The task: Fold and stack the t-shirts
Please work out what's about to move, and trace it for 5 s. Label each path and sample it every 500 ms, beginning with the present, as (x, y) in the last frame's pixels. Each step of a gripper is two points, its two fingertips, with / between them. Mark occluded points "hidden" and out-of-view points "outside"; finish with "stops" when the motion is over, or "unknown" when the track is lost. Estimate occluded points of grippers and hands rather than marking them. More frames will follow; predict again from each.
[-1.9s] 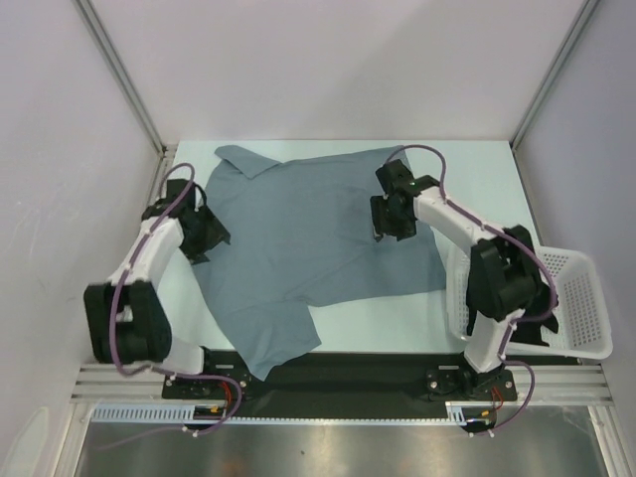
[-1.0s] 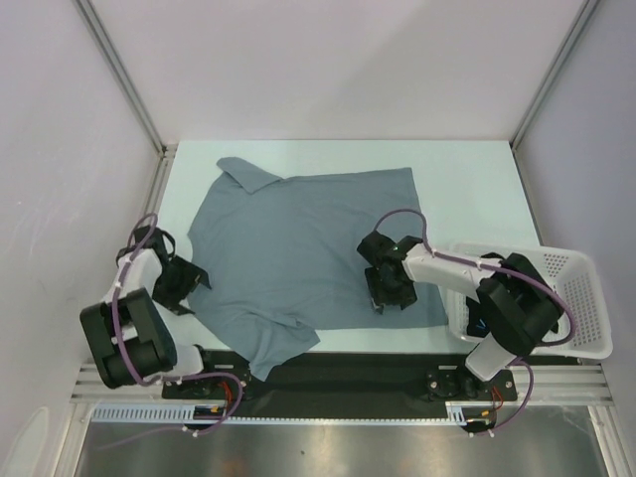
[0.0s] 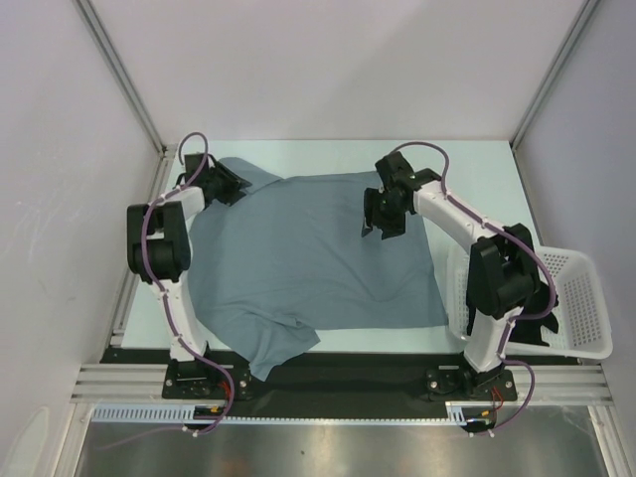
robot's left gripper: (246, 192)/(251, 184) (248, 195)/(252, 188) (251, 188)/(251, 188) (272, 136)/(275, 132) (257, 154)/(270, 145) (212, 203)/(216, 201) (194, 241)/(196, 239) (191, 255)/(198, 249) (203, 215)/(207, 211) (200, 215)/(205, 210) (193, 196)/(204, 187)
robot's right gripper: (364, 234)/(382, 237) (372, 230)/(390, 233) (374, 237)/(392, 240) (374, 237)/(391, 241) (369, 238)/(386, 242) (364, 243)/(381, 246) (365, 248)/(382, 251) (363, 245)/(380, 248) (367, 183)/(375, 184) (379, 172)/(379, 172) (402, 175)/(402, 175)

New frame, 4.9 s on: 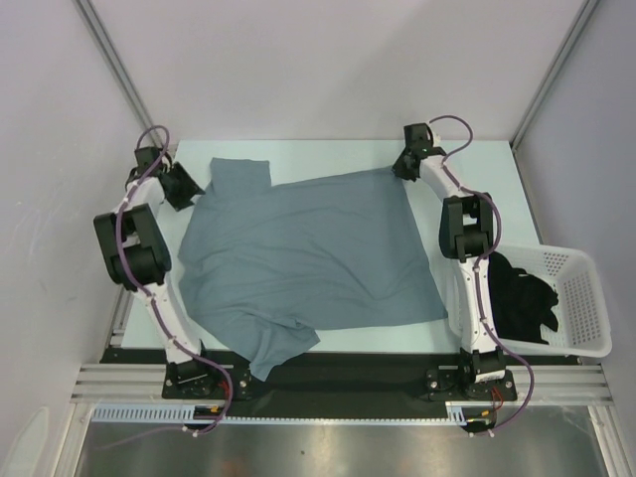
robot's left gripper: (194, 202)/(204, 193) (202, 194)/(215, 190) (196, 201)/(208, 198) (203, 201)/(203, 201) (203, 201)/(203, 201) (203, 204)/(203, 204) (188, 184)/(191, 181) (222, 170)/(230, 162) (240, 168)/(245, 158) (247, 157)/(251, 148) (234, 137)/(245, 123)
robot's right gripper: (399, 175)/(399, 175) (403, 175)/(403, 176) (403, 175)/(403, 176) (402, 176)/(403, 176) (402, 177)/(403, 177) (403, 178)/(404, 178) (403, 180)/(404, 180) (404, 183)/(405, 183) (404, 185)/(406, 186) (403, 177)/(407, 179) (402, 159)/(415, 165)

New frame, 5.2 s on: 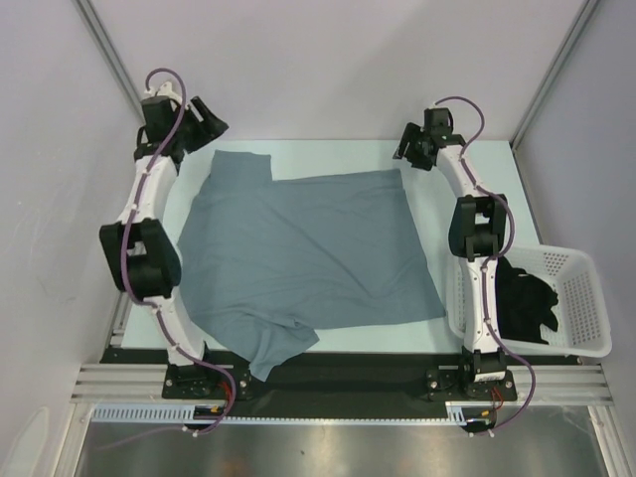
blue-grey t-shirt: (299, 253) (299, 253) (299, 253) (299, 253) (299, 252) (297, 244) (295, 237) stops
robot's left gripper: (208, 137)/(225, 126) (188, 195)/(202, 188) (189, 201)/(203, 194) (194, 201)/(205, 195) (202, 192)/(202, 192) (208, 172)/(208, 172) (202, 169)/(211, 158) (194, 214)/(211, 202) (210, 287)/(224, 274) (202, 321)/(212, 308) (208, 330)/(213, 322)
robot's right gripper: (395, 158)/(412, 165) (394, 170)/(407, 173) (391, 172)/(403, 175) (388, 173)/(396, 175) (395, 173)/(395, 173) (400, 162)/(400, 162) (408, 152)/(411, 155) (414, 156)/(432, 165) (370, 253)/(393, 255) (378, 274)/(401, 276) (389, 265)/(411, 270)

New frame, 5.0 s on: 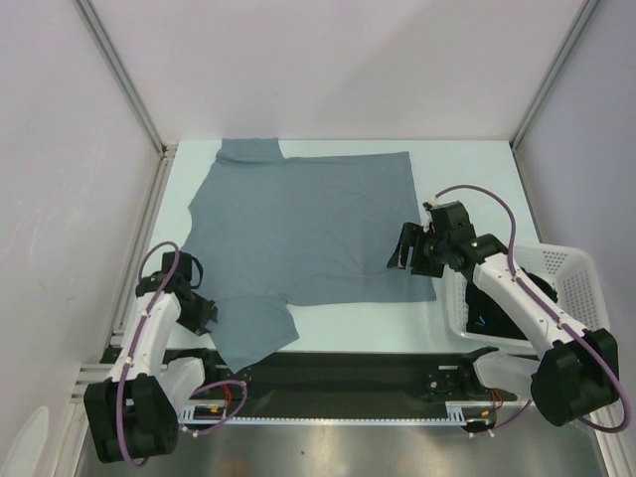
robot's left gripper: (208, 330)/(213, 322) (207, 336)/(215, 323) (212, 331)/(214, 326) (209, 328)/(209, 328) (202, 325)/(202, 325) (202, 325)/(202, 325) (202, 325)/(202, 325) (185, 318)/(185, 318) stops
robot's right gripper: (389, 265)/(411, 270) (392, 267)/(414, 273) (394, 270)/(415, 277) (406, 290)/(419, 297) (414, 288)/(428, 296) (416, 287)/(430, 294) (414, 290)/(434, 292) (406, 295)/(425, 297) (414, 303)/(422, 305) stops

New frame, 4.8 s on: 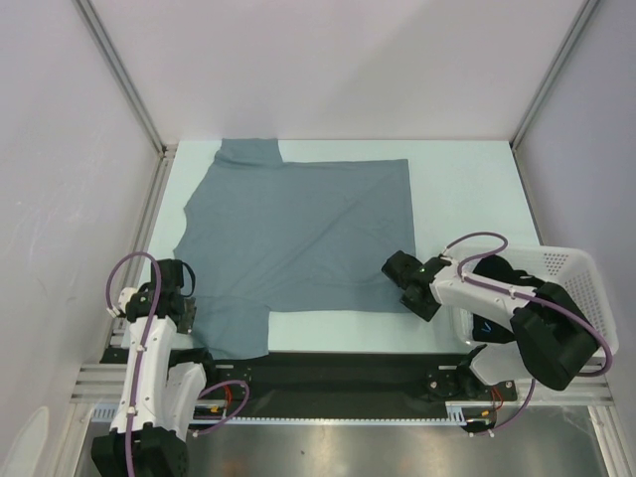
blue-grey t-shirt: (287, 241) (287, 241) (288, 246) (289, 243) (294, 227) (294, 218) stops
robot's left gripper: (187, 322)/(187, 322) (187, 322)/(187, 322) (186, 326)/(186, 326) (184, 313)/(184, 313) (194, 257)/(194, 257) (198, 223)/(198, 223) (204, 220)/(204, 220) (206, 215)/(206, 215) (204, 217)/(204, 217) (208, 213)/(208, 213) (199, 214)/(214, 201)
robot's right gripper: (414, 305)/(425, 312) (418, 305)/(418, 305) (429, 306)/(429, 306) (425, 302)/(425, 302) (414, 262)/(414, 262) (412, 250)/(412, 250) (410, 234)/(410, 234) (412, 235)/(412, 235) (413, 234)/(413, 234) (415, 231)/(415, 231) (415, 222)/(422, 224)

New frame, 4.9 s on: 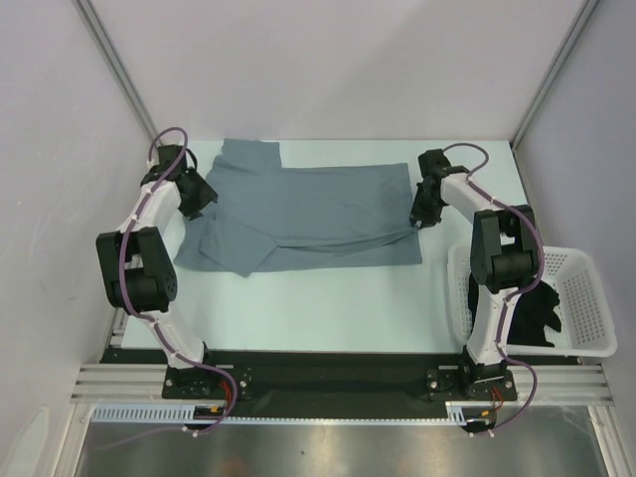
robot's left gripper: (201, 213)/(214, 202) (169, 265)/(183, 247) (176, 275)/(187, 255) (179, 276)/(187, 261) (182, 268)/(183, 268) (181, 267)/(181, 267) (176, 273)/(176, 273) (163, 292)/(172, 274) (193, 267)/(206, 250) (200, 270)/(211, 256) (193, 265)/(202, 254)
robot's right gripper: (415, 225)/(420, 226) (398, 236)/(420, 241) (399, 246)/(419, 258) (400, 249)/(421, 261) (402, 250)/(421, 262) (411, 256)/(429, 267) (420, 261)/(420, 261) (418, 269)/(430, 273) (389, 245)/(416, 249) (362, 260)/(384, 263) (264, 267)/(281, 268)

